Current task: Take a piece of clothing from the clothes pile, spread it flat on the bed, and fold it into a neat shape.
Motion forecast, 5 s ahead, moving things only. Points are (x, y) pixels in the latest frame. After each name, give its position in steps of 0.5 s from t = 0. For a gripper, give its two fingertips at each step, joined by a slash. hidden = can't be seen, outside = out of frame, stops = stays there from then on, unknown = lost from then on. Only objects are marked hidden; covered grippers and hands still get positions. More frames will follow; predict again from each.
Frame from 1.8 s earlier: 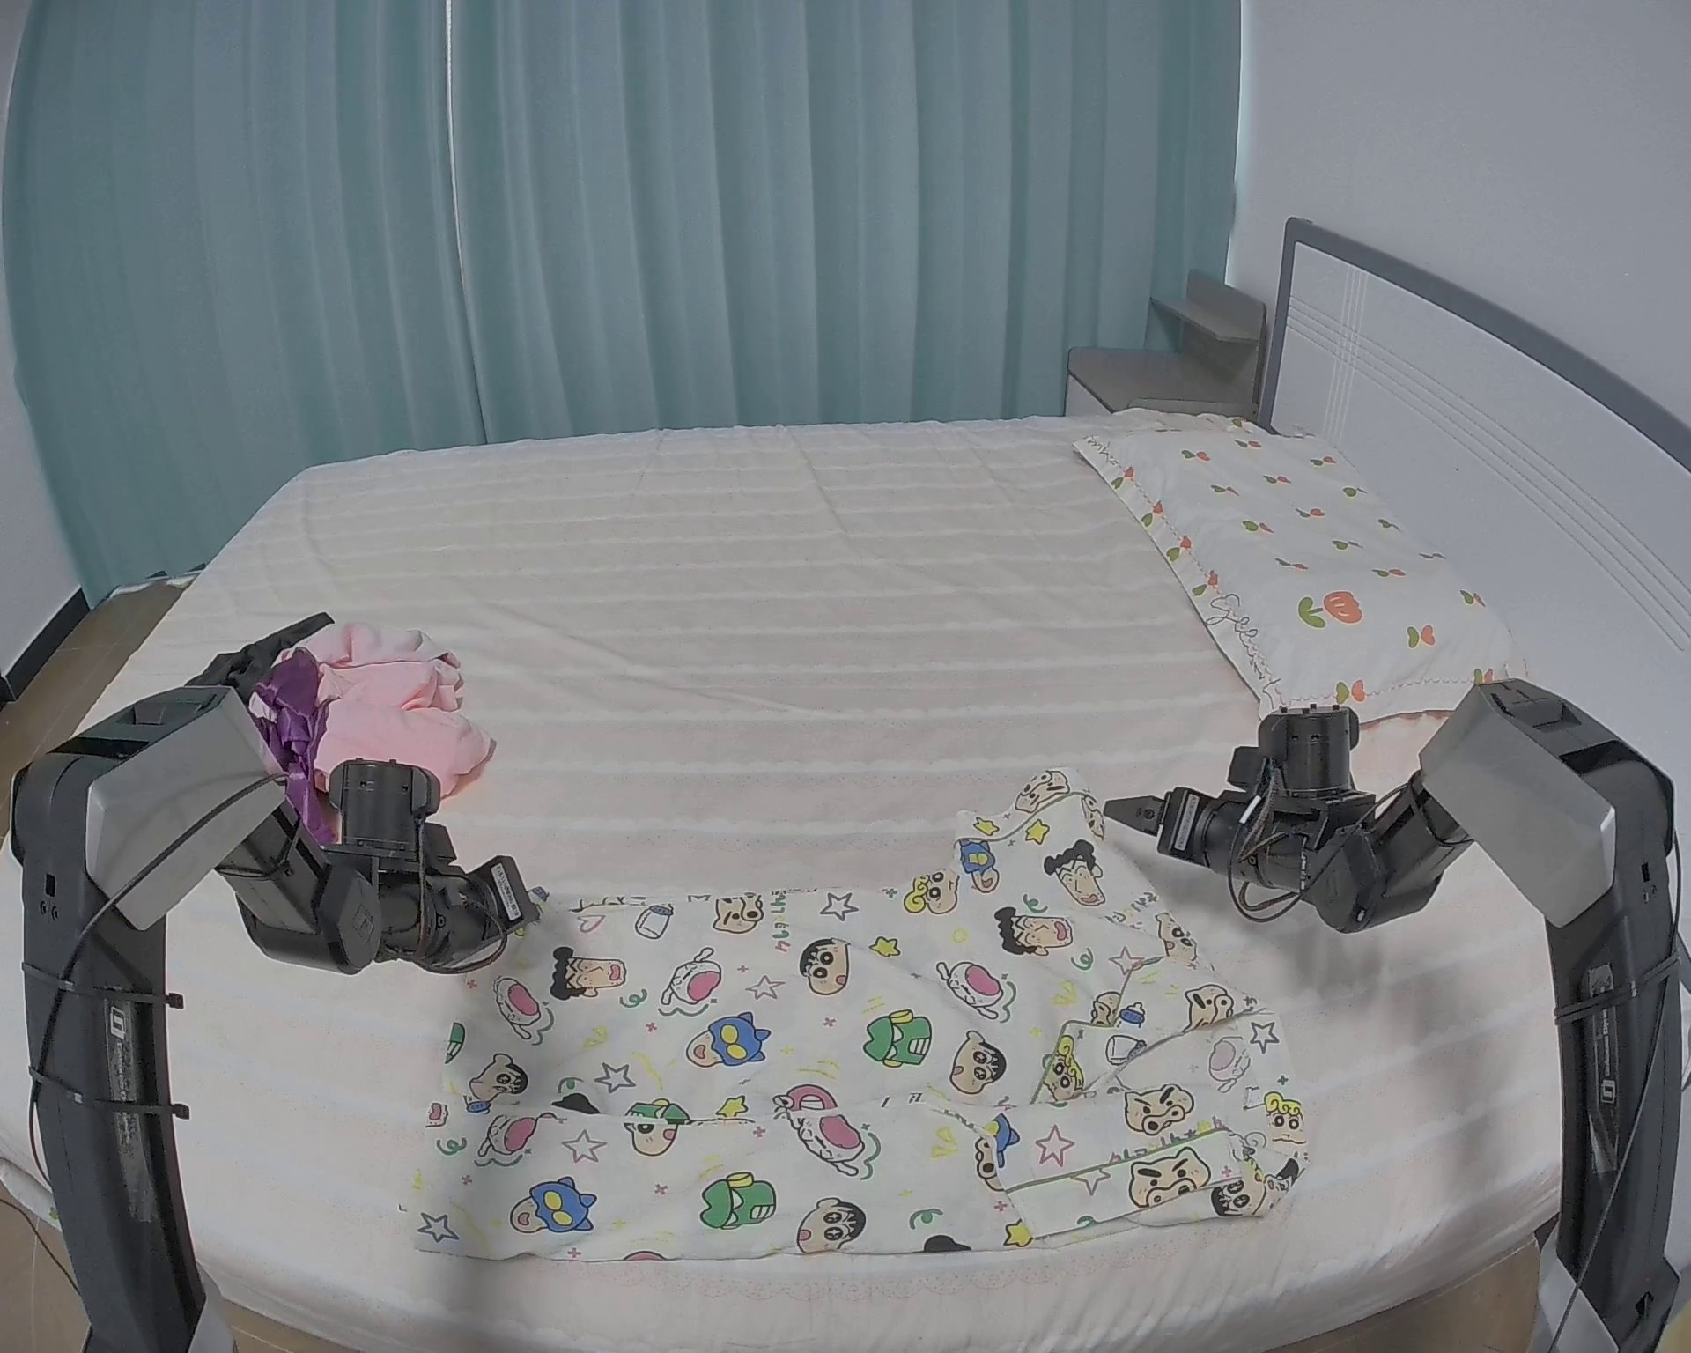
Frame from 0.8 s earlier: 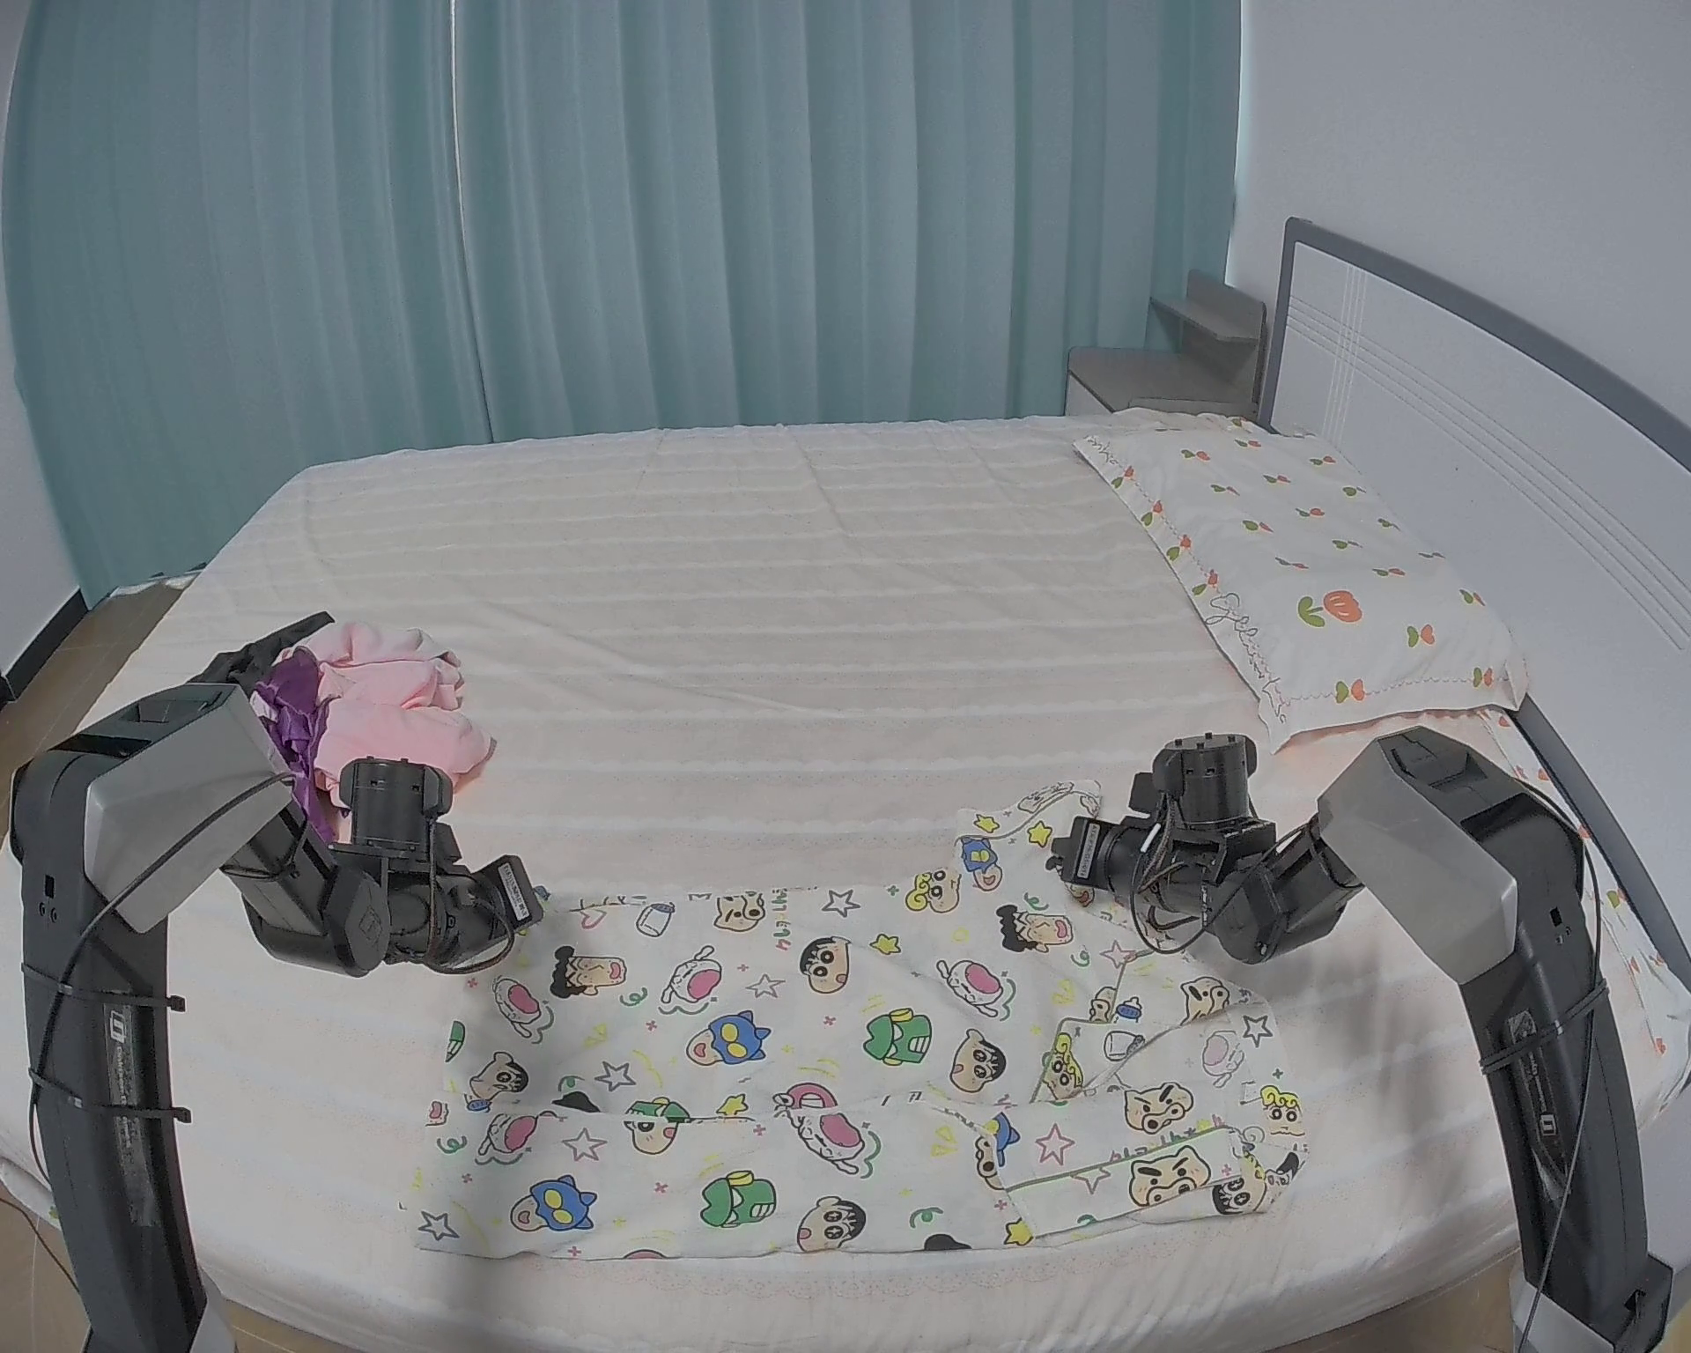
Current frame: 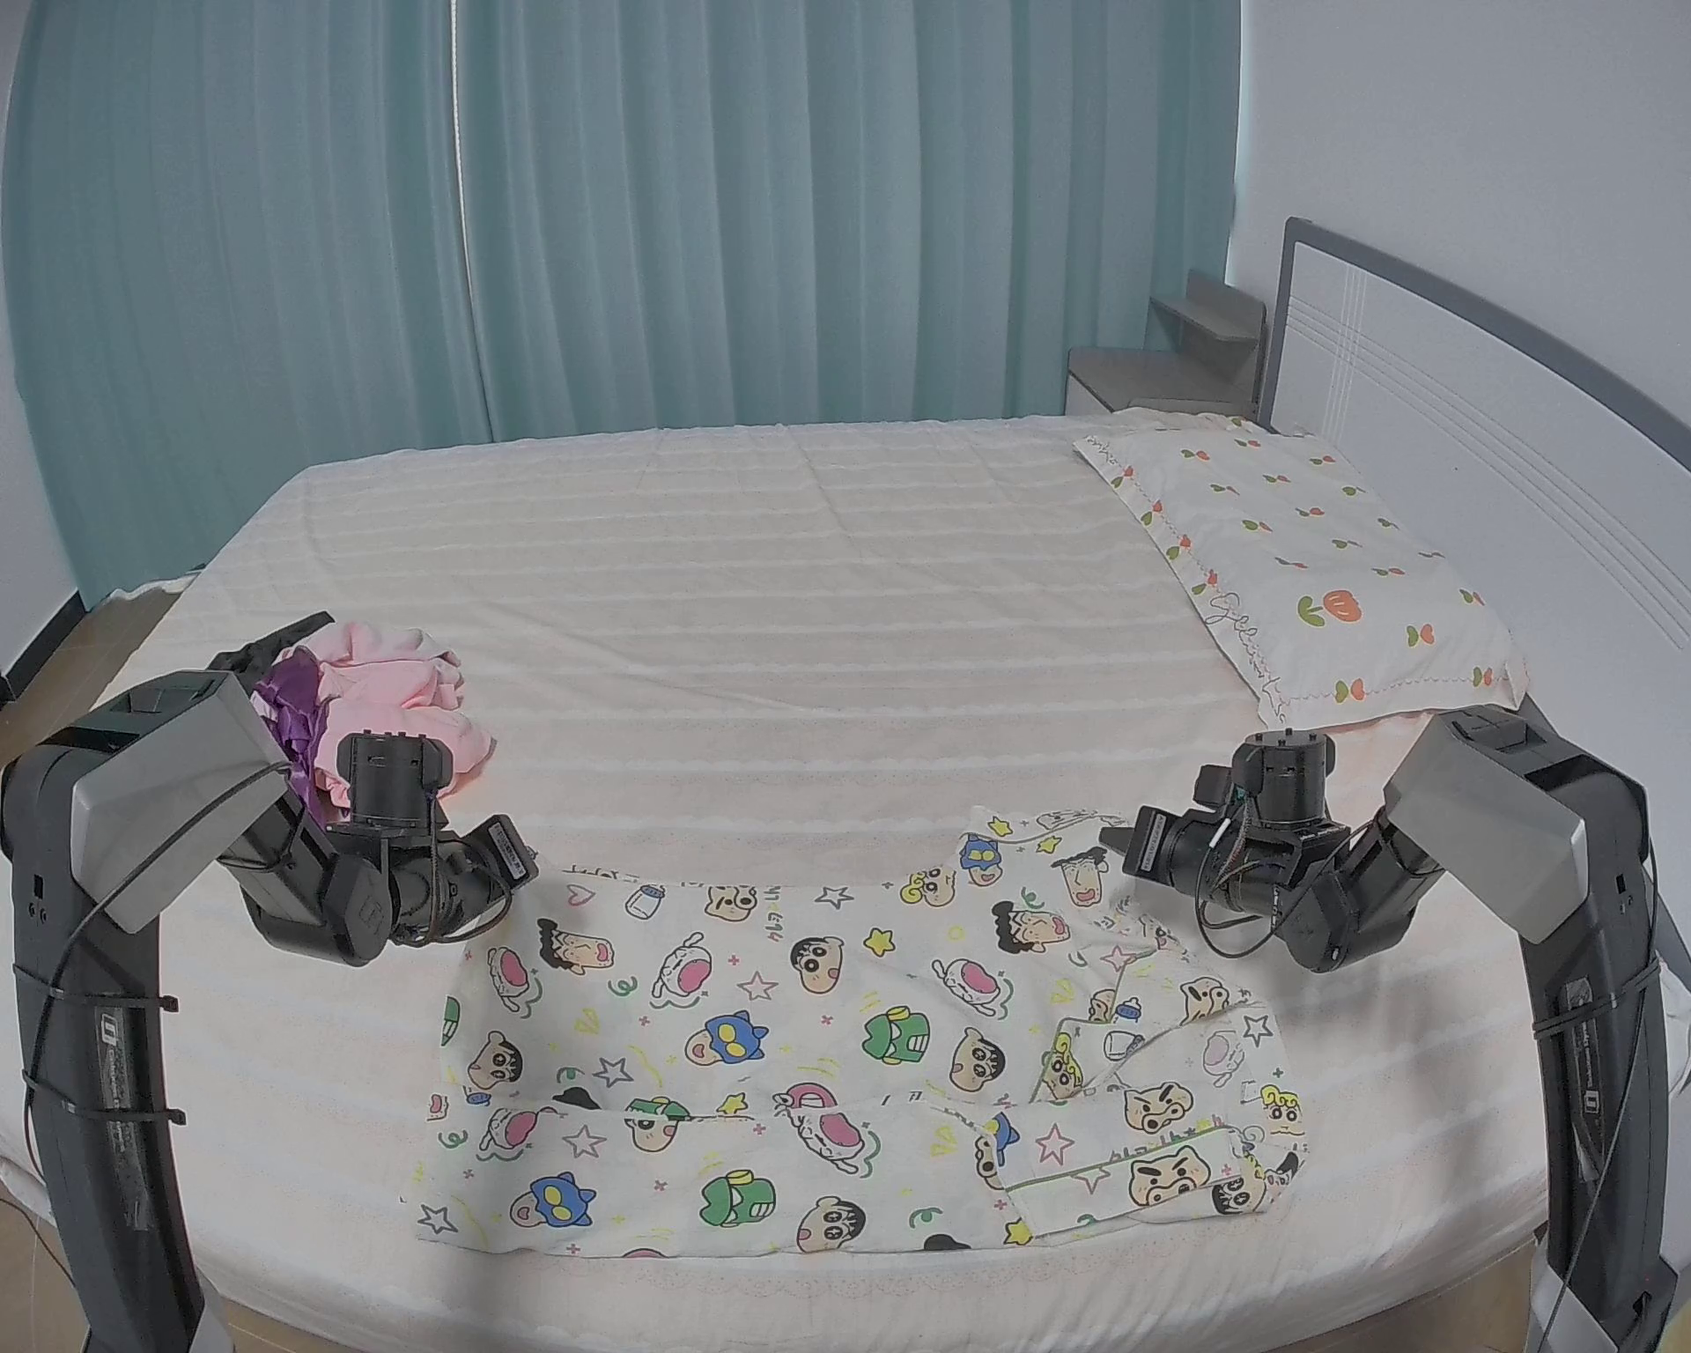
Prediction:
white cartoon-print shirt: (864, 1057) (864, 1057) (864, 1057) (858, 1051) (856, 1051) (859, 1068) (862, 1088) (866, 1109) stops
robot's left gripper: (514, 873)/(518, 870) (523, 883)/(527, 879) (530, 890)/(534, 887) (519, 858)/(524, 854) (516, 850)/(520, 847) (504, 886)/(508, 883) (495, 940)/(500, 937) (495, 998)/(499, 995) (496, 1059)/(507, 1053) (450, 1102)/(537, 1055) (407, 1090)/(481, 1030)
robot's right gripper: (1103, 835)/(1107, 836) (1030, 845)/(1105, 867) (1060, 862)/(1063, 863) (1084, 835)/(1088, 836) (1093, 843)/(1096, 844) (1112, 877)/(1116, 877) (1125, 939)/(1129, 938) (1132, 991)/(1136, 991) (1138, 1036)/(1142, 1035) (1122, 1050)/(1199, 1039) (1179, 1035)/(1258, 1032)

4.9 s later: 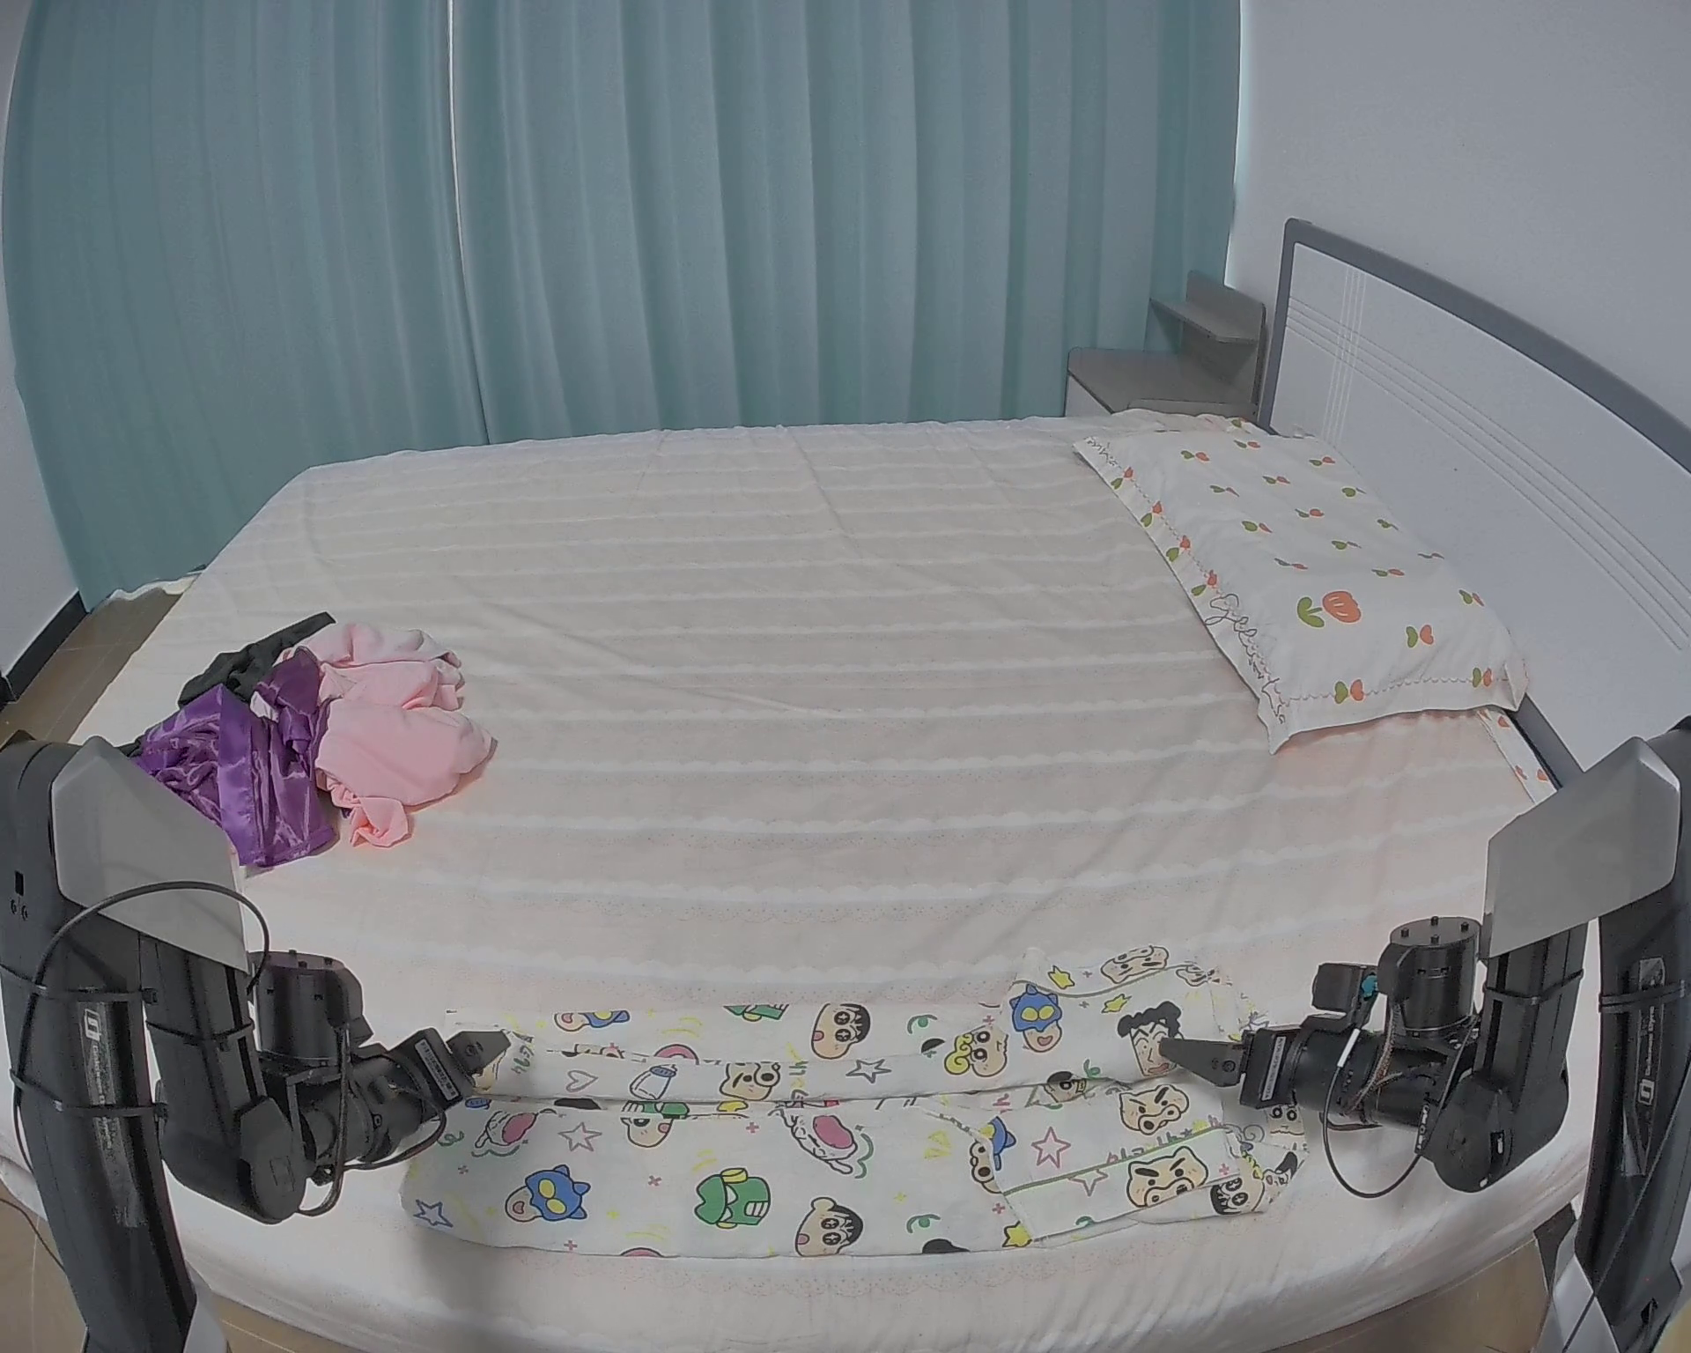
robot's left gripper: (414, 1093)/(494, 1039) (387, 1072)/(452, 1001) (375, 1038)/(414, 944) (385, 1019)/(412, 915) (395, 1029)/(421, 925) (395, 1033)/(421, 928) (398, 1035)/(424, 931) stops
robot's right gripper: (1169, 1041)/(1249, 1036) (1223, 996)/(1303, 1001) (1245, 937)/(1323, 951) (1182, 925)/(1259, 943) (1150, 956)/(1229, 970) (1186, 1000)/(1190, 1001) (1195, 1035)/(1213, 1035) (1187, 995)/(1273, 999) (1080, 929)/(1176, 928) (859, 998)/(967, 1001) (838, 1055)/(949, 1053)

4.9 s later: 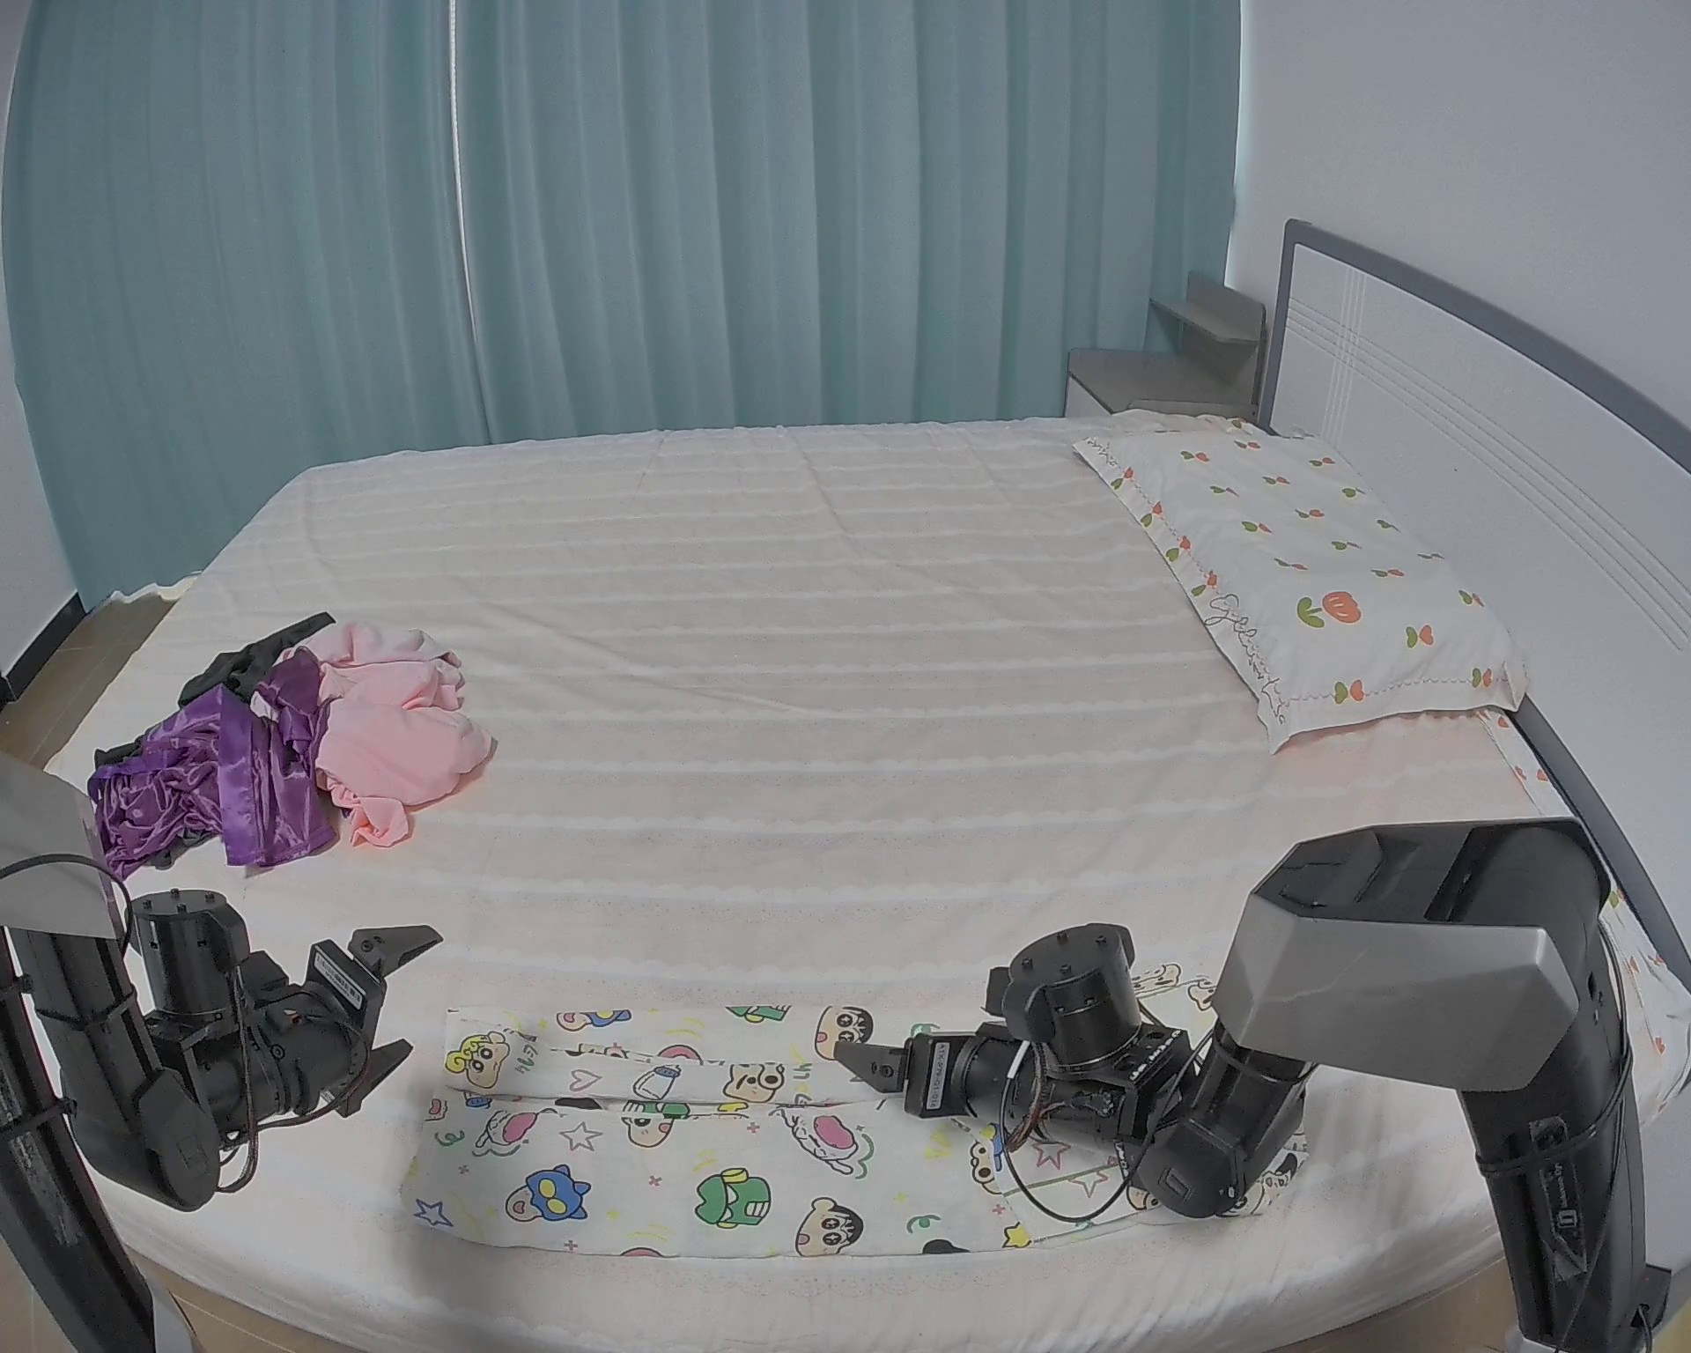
white cartoon-print shirt: (864, 1123) (864, 1123) (864, 1123) (864, 1123) (864, 1123) (866, 1109) (862, 1061) (897, 1058) (954, 1072) (974, 1101) (980, 1116)
robot's left gripper: (406, 1042)/(433, 938) (406, 1044)/(434, 939) (412, 1044)/(442, 941) (431, 1057)/(462, 954) (443, 1084)/(480, 984) (448, 1090)/(485, 991) (448, 1083)/(486, 984) (448, 1082)/(486, 983) (446, 1082)/(484, 983) (452, 1093)/(493, 997) (484, 1110)/(569, 1061)
robot's right gripper: (843, 1047)/(953, 1047) (849, 1083)/(964, 1077) (898, 997)/(1015, 1003) (1091, 944)/(1193, 967) (1132, 983)/(1231, 1005) (1130, 988)/(1228, 1013) (1128, 988)/(1227, 1013) (1127, 990)/(1225, 1014) (1127, 993)/(1225, 1017) stops

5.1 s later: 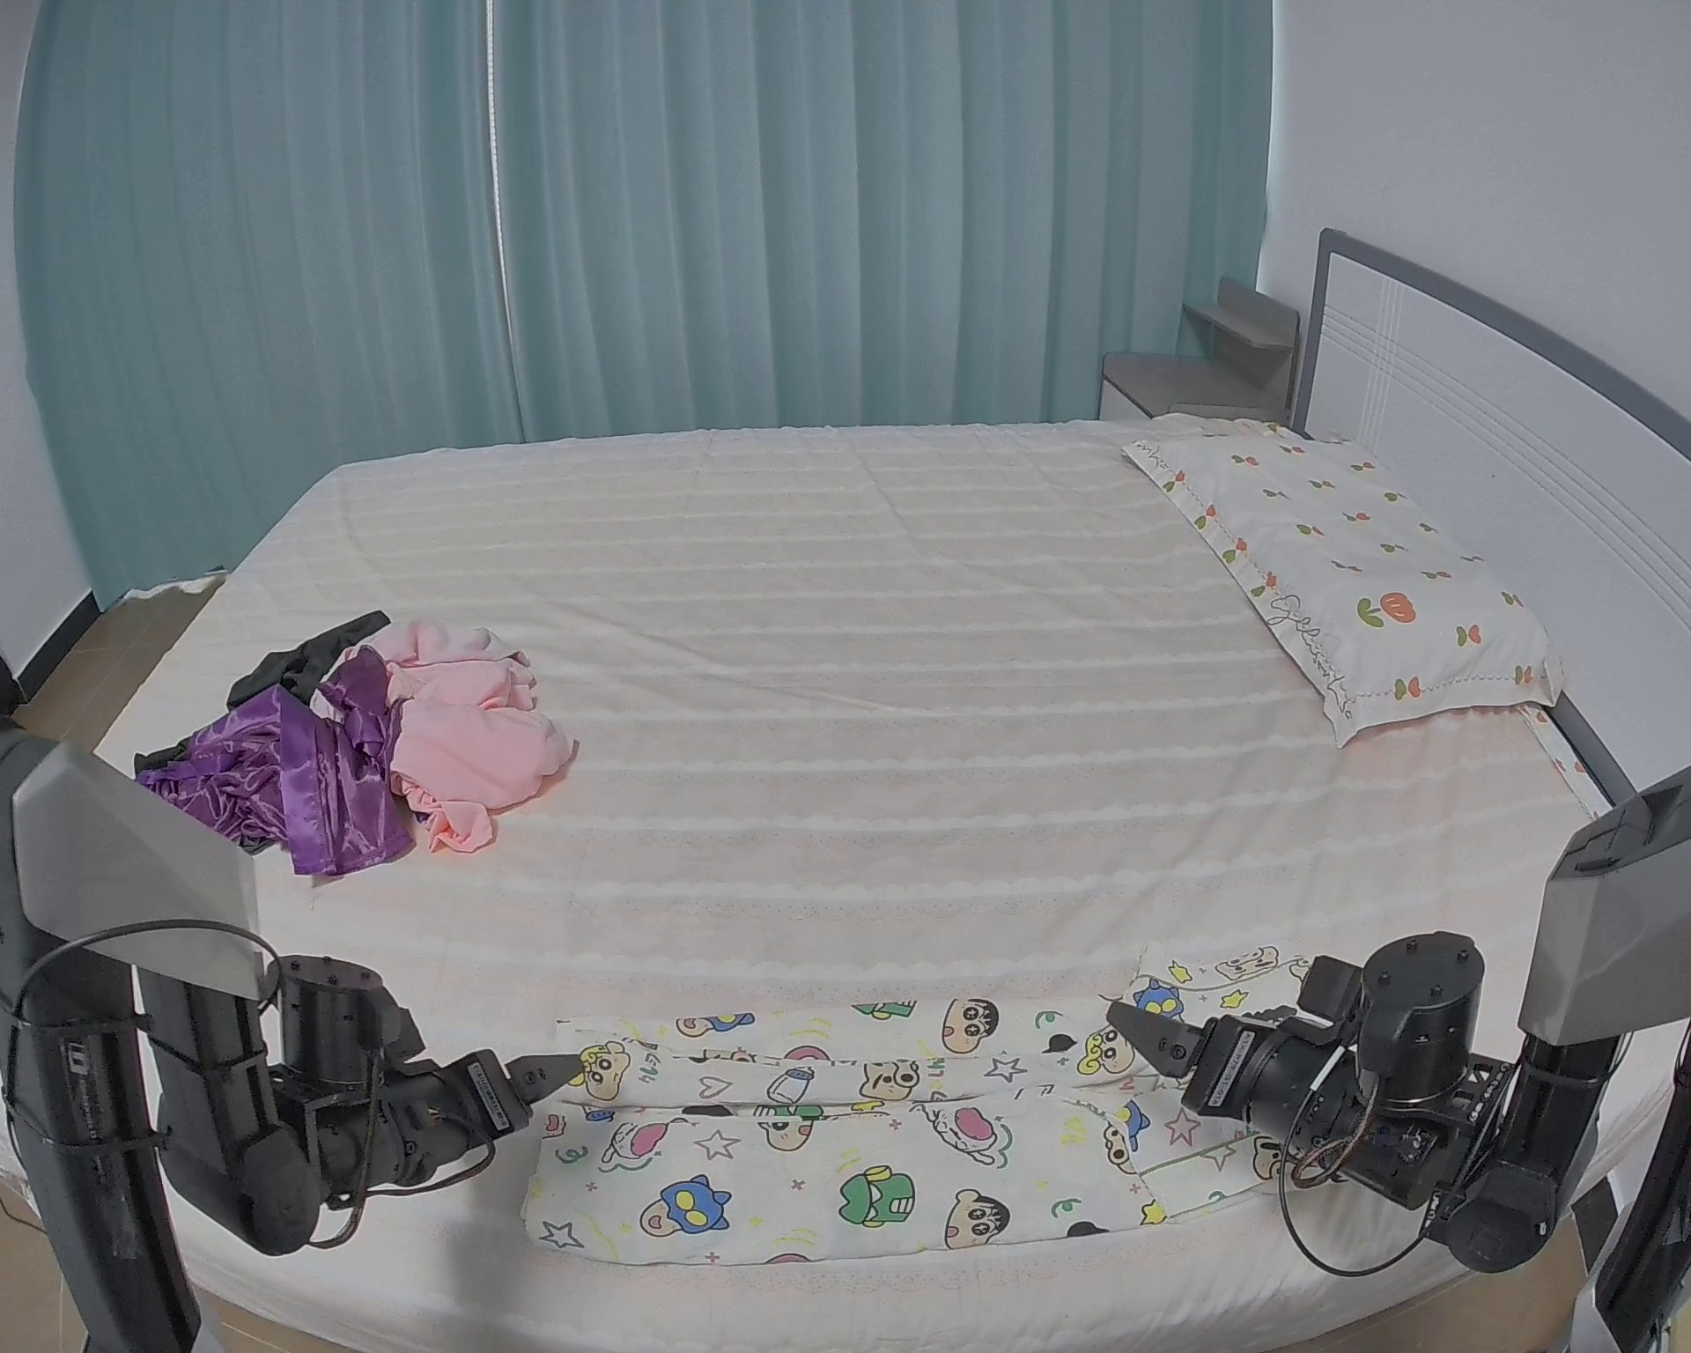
white cartoon-print shirt: (980, 1118) (980, 1118) (980, 1118) (980, 1118) (980, 1118) (980, 1118) (980, 1118) (980, 1118) (970, 1120) (933, 1115) (856, 1105)
robot's left gripper: (484, 1103)/(577, 1064) (552, 1101)/(652, 1074) (573, 1101)/(679, 1083) (573, 1102)/(681, 1084) (546, 1103)/(653, 1081) (543, 1086)/(649, 1063) (562, 1090)/(672, 1075) (616, 1100)/(626, 1099) (605, 1093)/(612, 1092) (541, 1051)/(548, 1050) (453, 1024)/(459, 1022)
robot's right gripper: (1117, 1009)/(1217, 1030) (1113, 1013)/(1213, 1034) (1102, 1032)/(1204, 1048) (1088, 1053)/(1193, 1066) stops

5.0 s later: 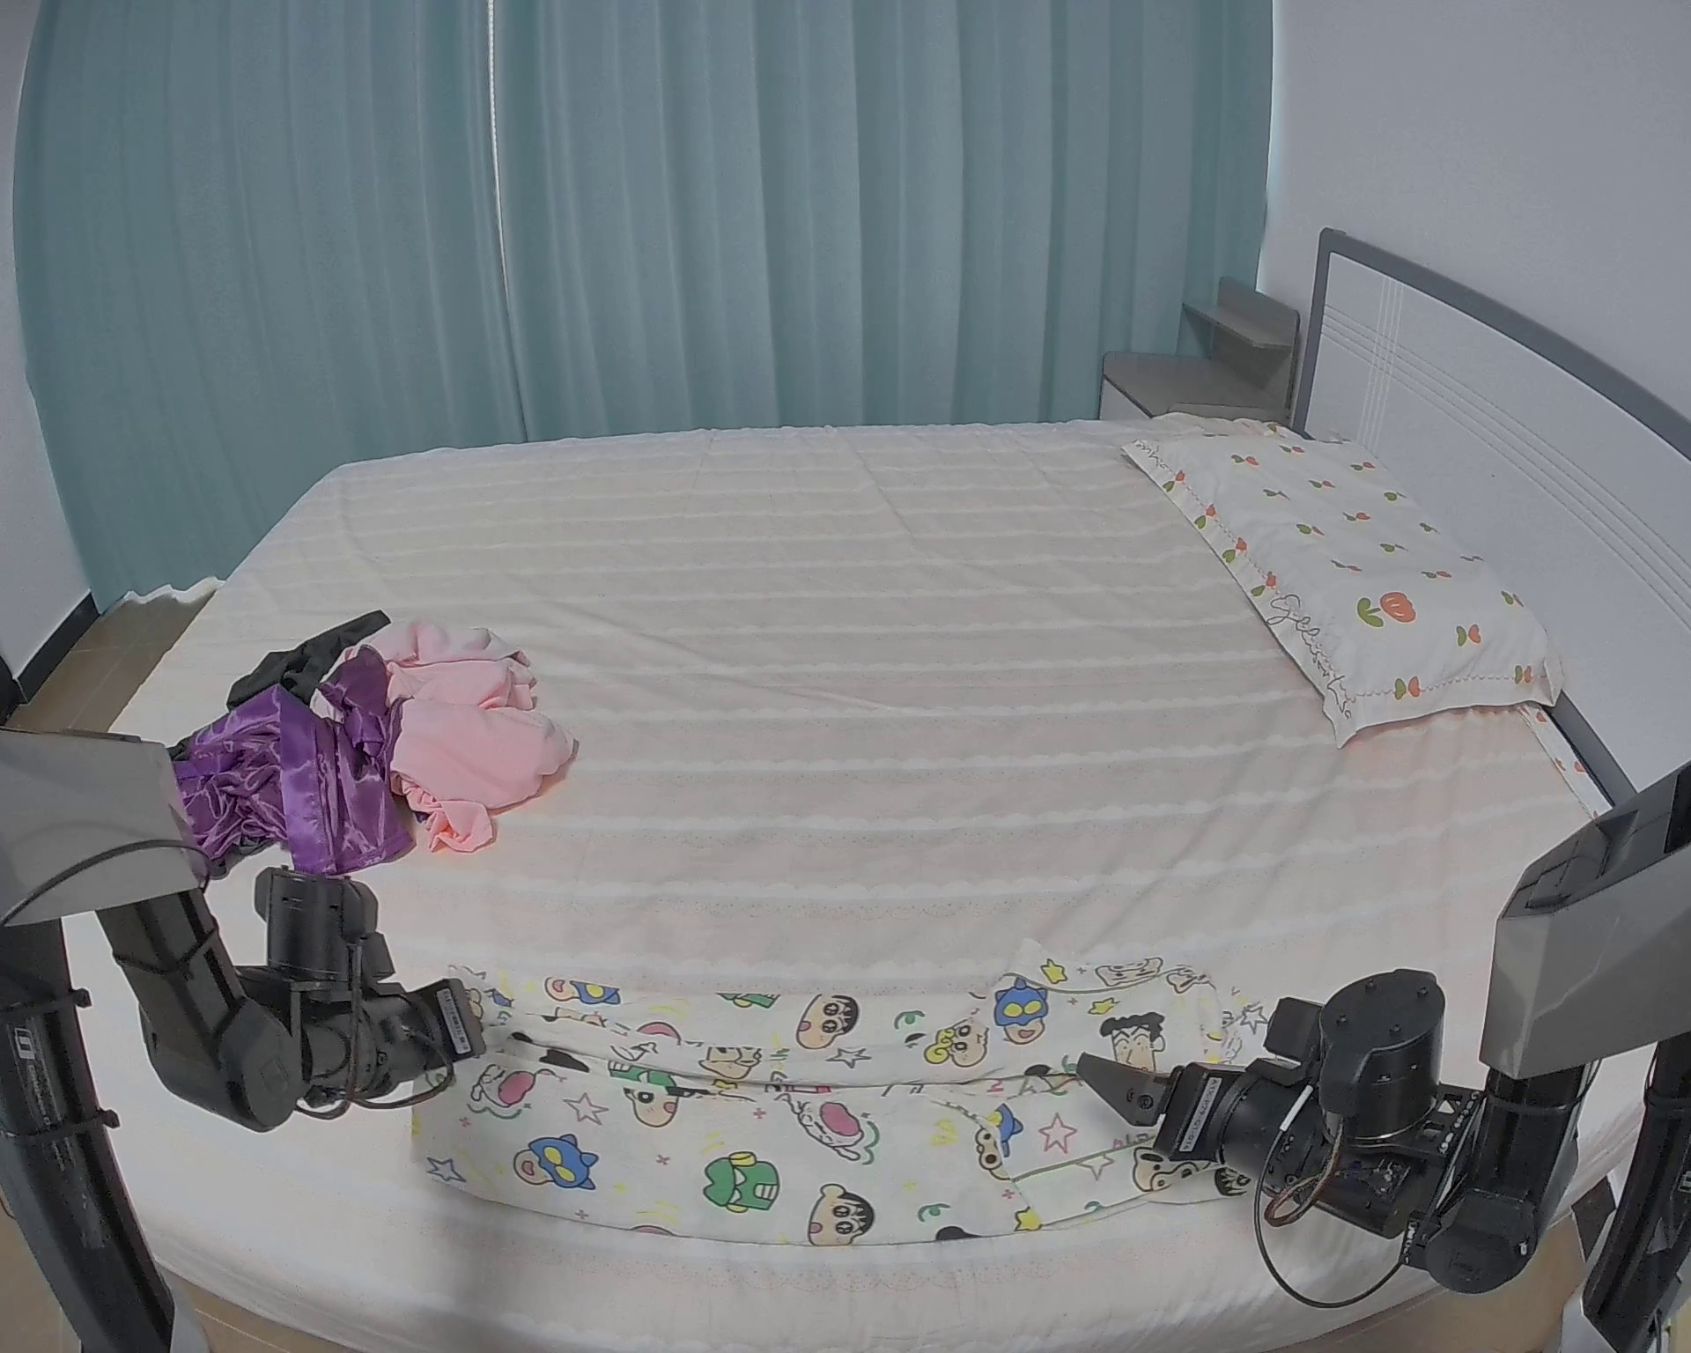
white cartoon-print shirt: (856, 1105) (687, 1084) (636, 1071) (672, 1065) (760, 1068) (798, 1083) (799, 1090) (801, 1091) (801, 1091) (801, 1085) (803, 1068)
robot's left gripper: (453, 1024)/(459, 1022) (271, 990)/(275, 987) (246, 919)/(251, 916) (473, 902)/(480, 899) (785, 919)/(795, 916) (872, 942)/(881, 939) (817, 985)/(961, 938) (713, 1033)/(853, 980) (642, 1060)/(773, 997) stops

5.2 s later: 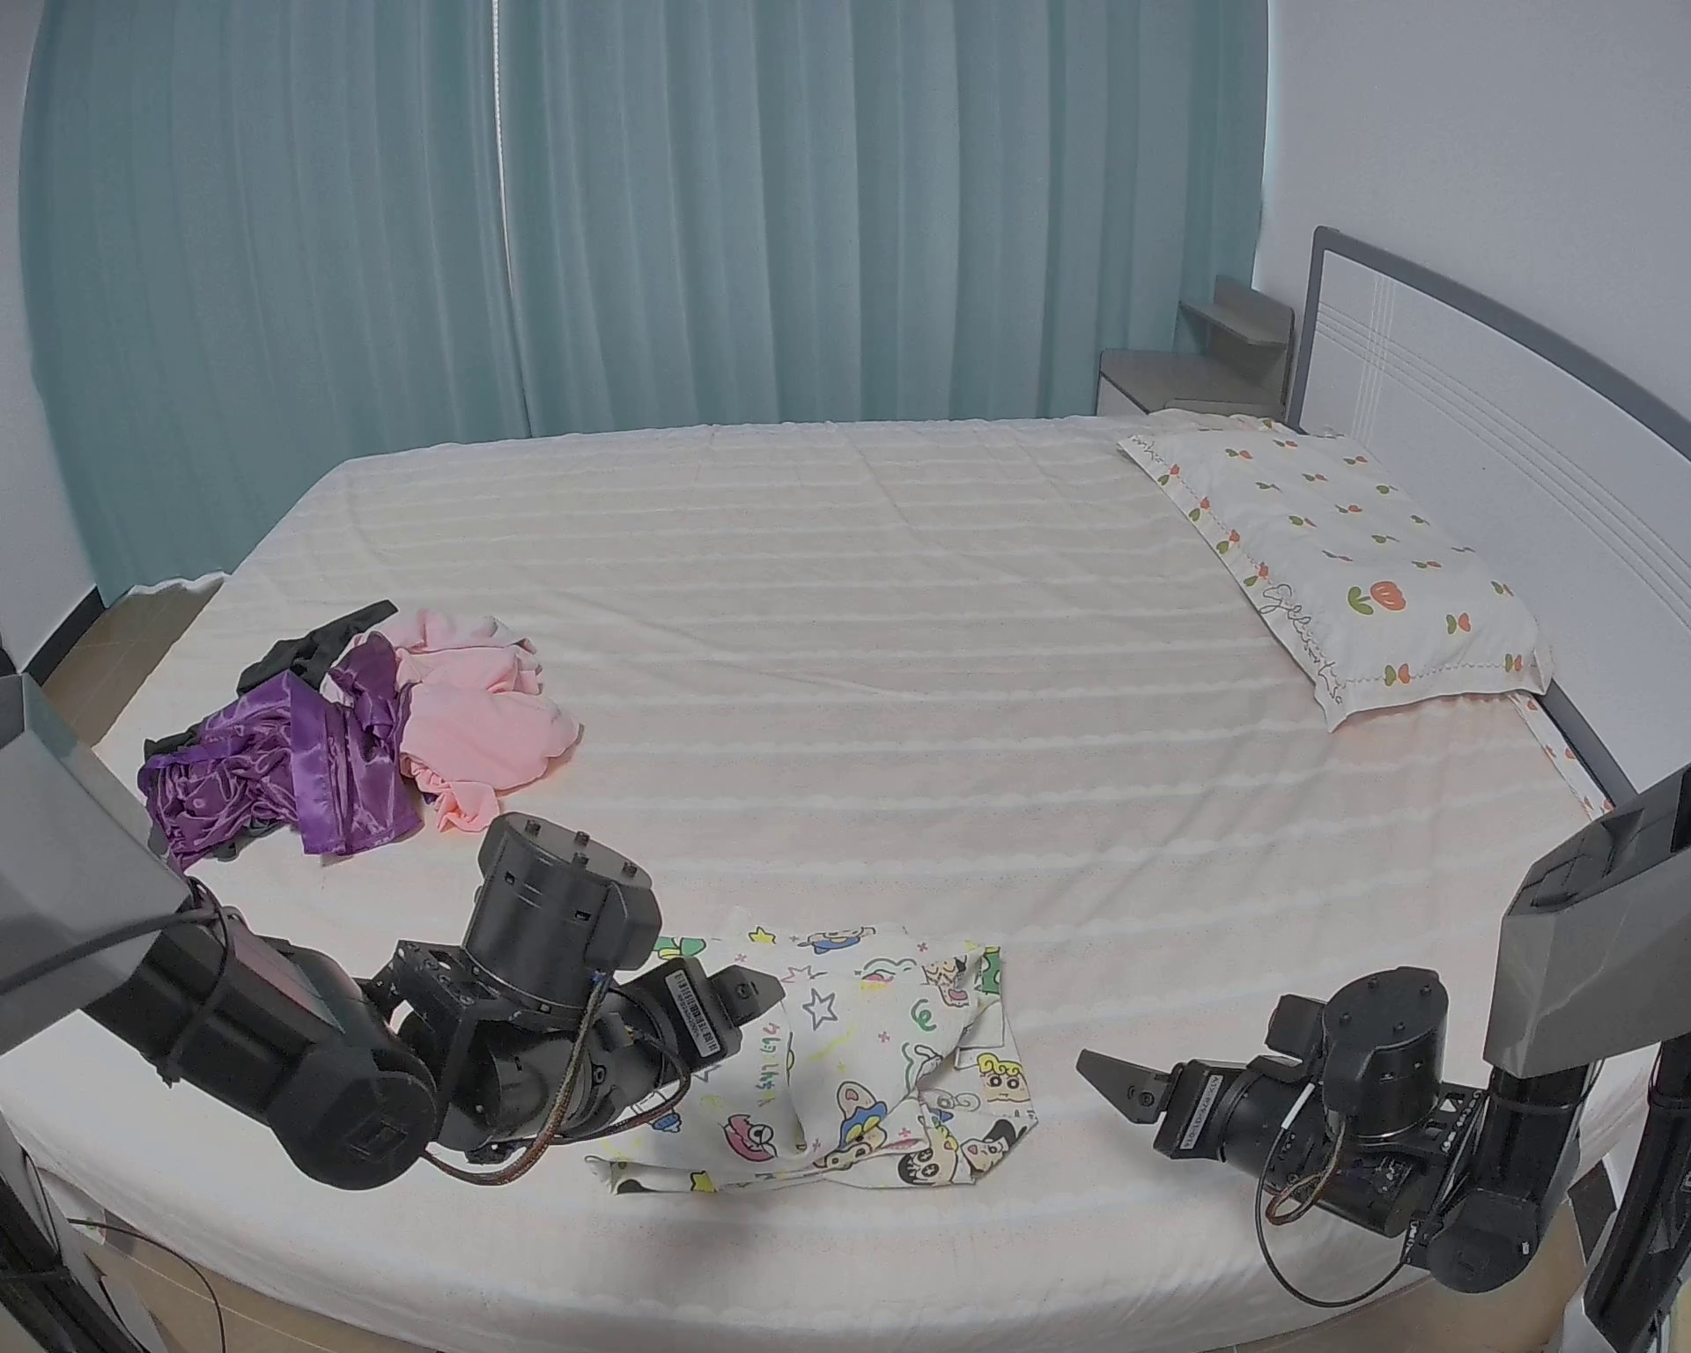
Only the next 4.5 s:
white cartoon-print shirt: (803, 1060) (815, 1044) (865, 1038) (918, 1045) stops
robot's left gripper: (640, 1056)/(771, 992) (629, 1038)/(755, 970) (580, 1001)/(690, 922) (545, 1026)/(650, 945) (542, 1050)/(633, 958) (537, 1063)/(628, 973) (539, 1066)/(630, 976) (539, 1069)/(631, 979) stops
robot's right gripper: (1089, 1055)/(1194, 1067) (1088, 1056)/(1194, 1068) (1078, 1020)/(1184, 1035) (1016, 987)/(1135, 992) (927, 996)/(1057, 963) (965, 1031)/(1090, 980) (1067, 1042)/(1197, 997) (1098, 1049)/(1231, 1021) (999, 1009)/(1118, 978) (981, 1036)/(1084, 1001)

